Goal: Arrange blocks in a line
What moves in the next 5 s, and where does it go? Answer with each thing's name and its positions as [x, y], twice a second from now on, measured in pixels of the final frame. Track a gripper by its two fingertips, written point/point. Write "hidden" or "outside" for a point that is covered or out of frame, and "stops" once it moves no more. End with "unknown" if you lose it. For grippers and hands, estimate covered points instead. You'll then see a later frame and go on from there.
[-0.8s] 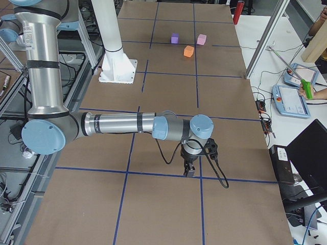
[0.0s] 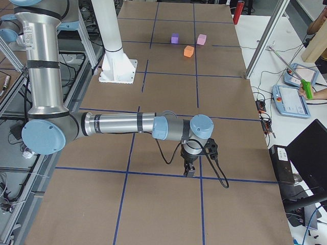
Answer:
orange block: [189, 51] [189, 51] [189, 51] [189, 51] [189, 51] [189, 51] [189, 51] [189, 51] [189, 51] [191, 47] [192, 32]
robot's left gripper: outside/[184, 0] [194, 7]/[194, 12] [193, 27]/[192, 32] [193, 39]/[191, 44] [192, 43]/[190, 48] [189, 48]/[186, 53] [188, 49]/[185, 54] [188, 50]/[185, 55] [189, 50]/[186, 55] [192, 48]/[190, 51] [195, 32]/[194, 36]

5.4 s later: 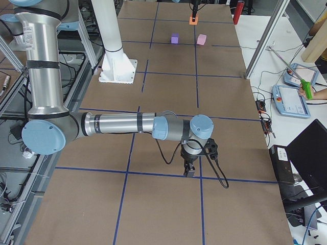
orange block: [194, 20] [192, 26] [191, 32] [190, 35] [188, 38] stops
robot's left gripper: [191, 21]/[190, 24] [191, 23]/[191, 26] [189, 33]/[189, 36] [186, 40]/[185, 42] [185, 41]/[185, 44] [187, 37]/[186, 41] [193, 22]/[192, 26] outside/[195, 4] outside outside outside

